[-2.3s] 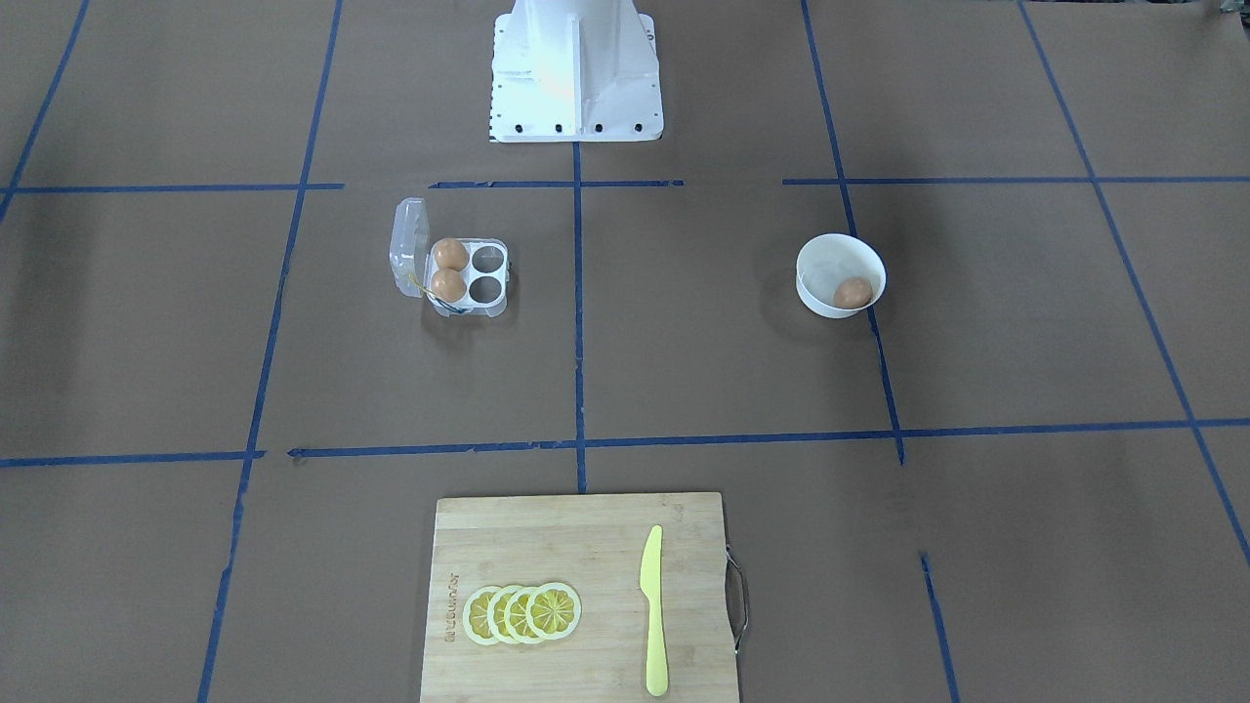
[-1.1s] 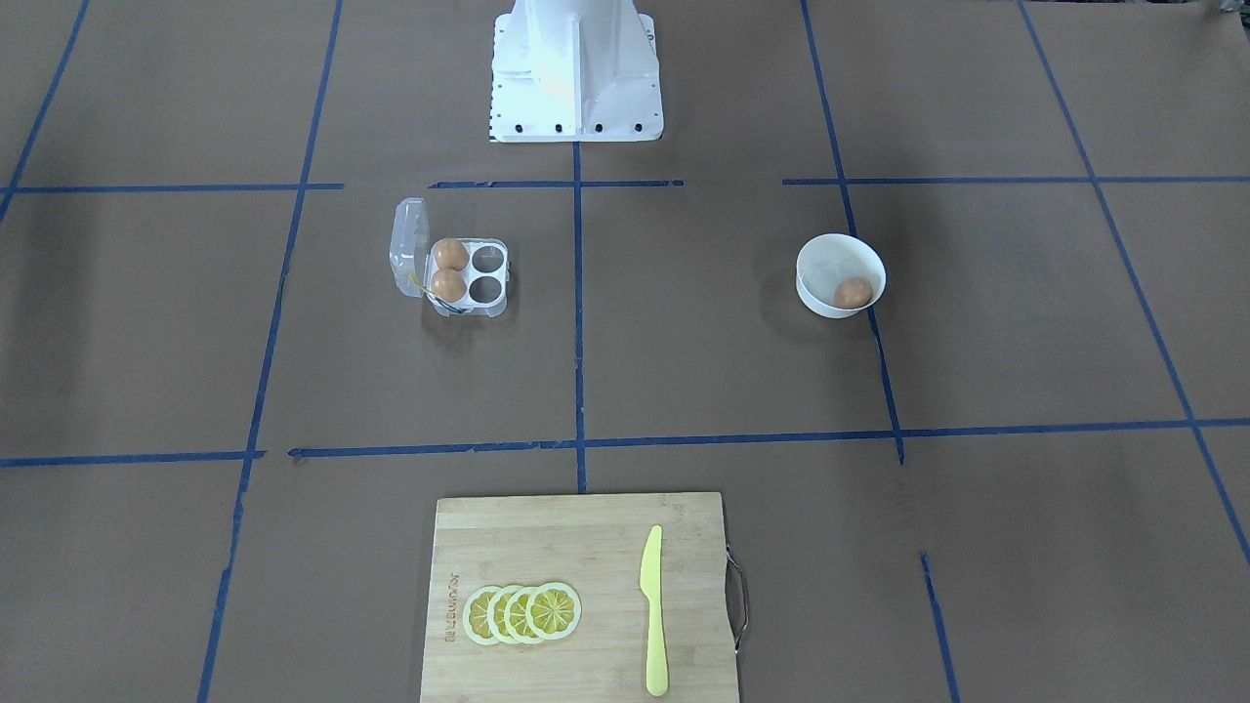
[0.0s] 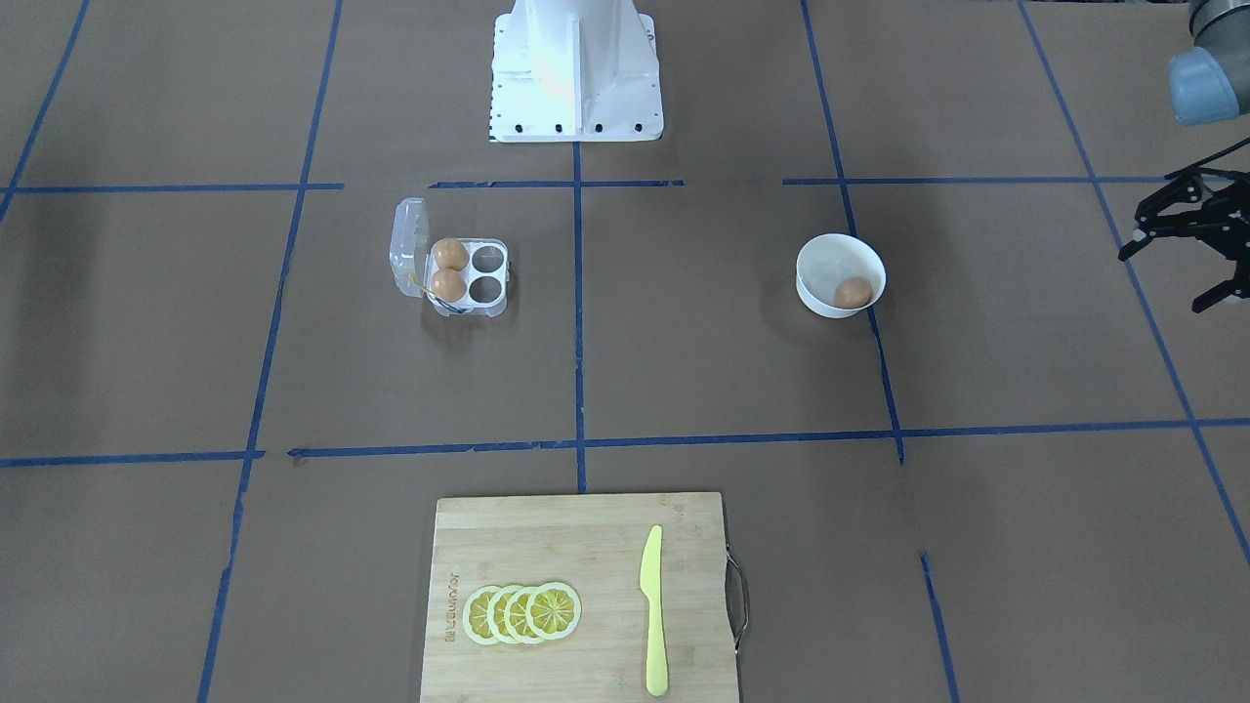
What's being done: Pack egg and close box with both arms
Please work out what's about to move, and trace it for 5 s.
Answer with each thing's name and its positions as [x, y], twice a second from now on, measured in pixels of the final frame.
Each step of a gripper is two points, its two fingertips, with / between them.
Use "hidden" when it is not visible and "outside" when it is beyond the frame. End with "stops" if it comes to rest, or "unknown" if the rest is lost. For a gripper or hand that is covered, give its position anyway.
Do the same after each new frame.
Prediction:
robot's left gripper: [1194, 305]/[1125, 258] [1201, 308]/[1123, 265] [1094, 314]/[1022, 272] [951, 290]/[886, 256] [899, 279]/[836, 251] [880, 282]/[819, 257] [878, 291]/[825, 270] [871, 292]/[825, 273] [865, 297]/[821, 279] stops

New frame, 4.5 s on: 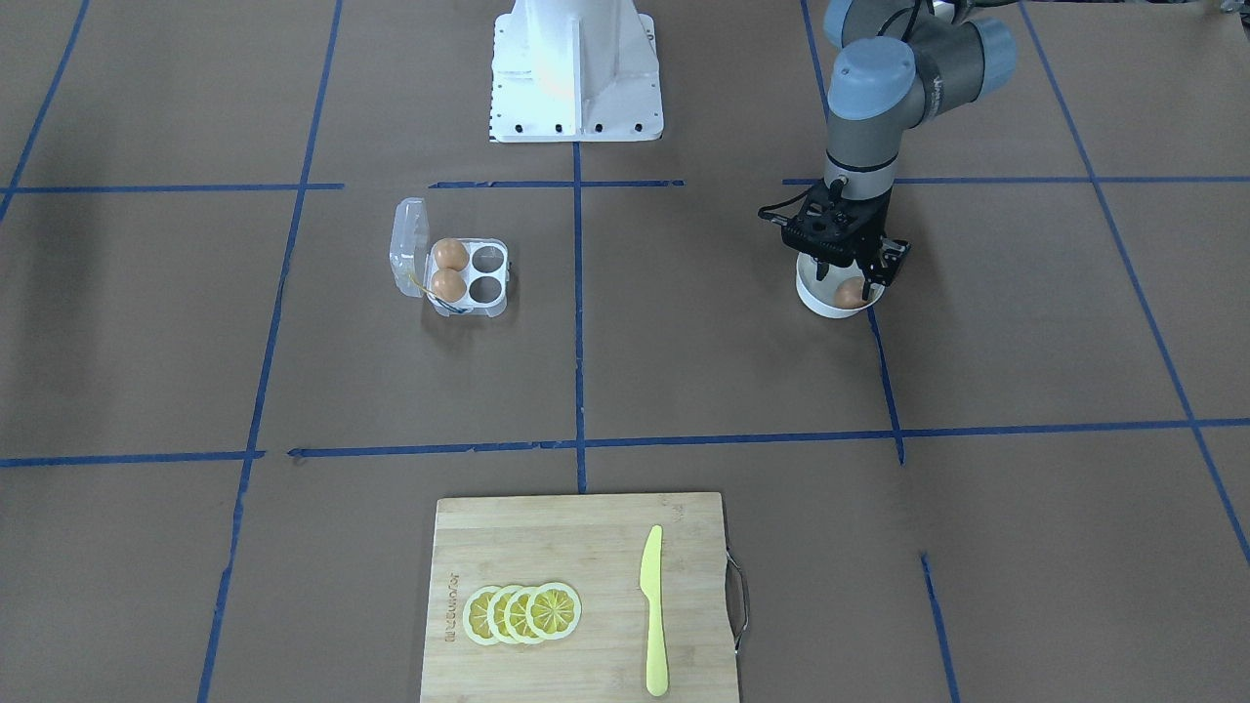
brown egg: [853, 293] [853, 293] [850, 292] [847, 292] [844, 288] [837, 275] [743, 274] [649, 273] [585, 265] [523, 256] [475, 248]
robot's left gripper: [865, 300]/[823, 282] [865, 301]/[826, 285] [864, 301]/[826, 285] [862, 302]/[826, 287] [860, 299]/[831, 287] [859, 282]/[828, 269] [789, 275]/[758, 260] [667, 284]/[636, 270] [540, 277]/[509, 261] [496, 264]/[465, 248] [487, 263]/[456, 247]

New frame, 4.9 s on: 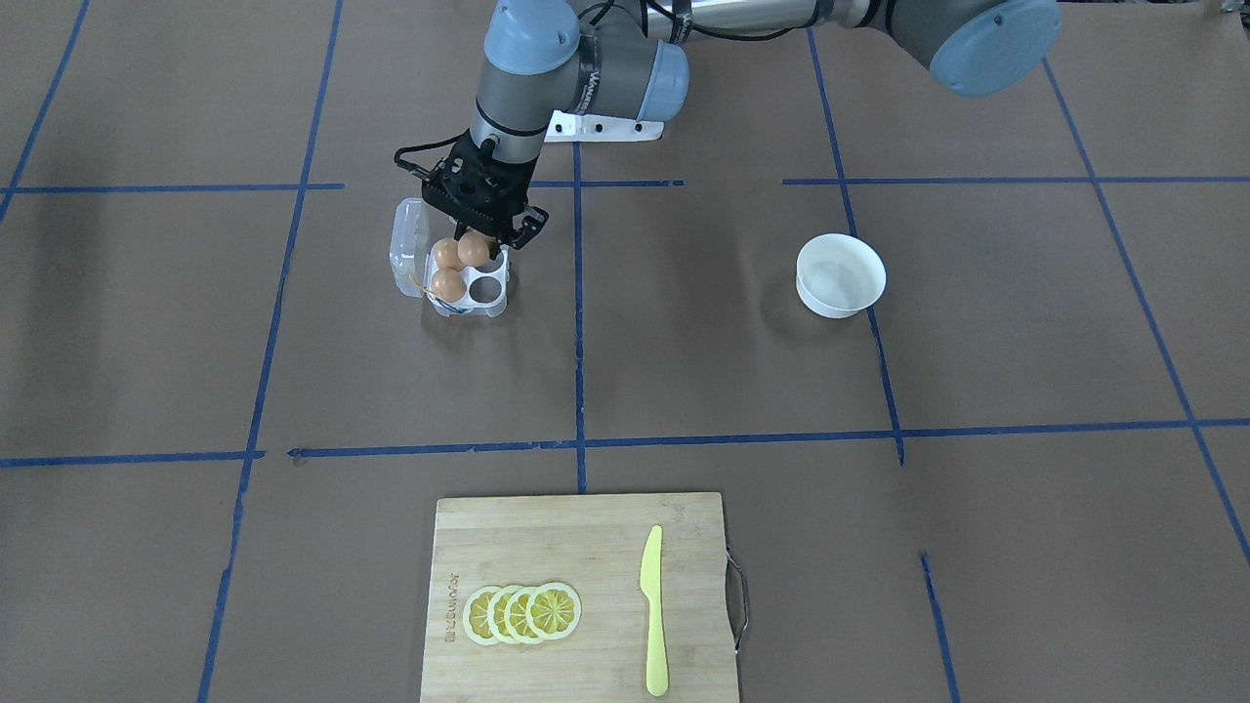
robot's left gripper: [487, 263]/[456, 247] [495, 266]/[450, 241] [503, 267]/[445, 236] [574, 290]/[514, 259] [779, 337]/[715, 307] [986, 347]/[917, 310] [1109, 337]/[1035, 303] [1129, 336]/[1053, 303] [1146, 335]/[1069, 302] outside/[1188, 275] outside
robot's right gripper: outside outside outside outside outside outside [187, 301]/[115, 312] [398, 265]/[335, 274] [443, 247]/[377, 255] [208, 303]/[129, 315] outside

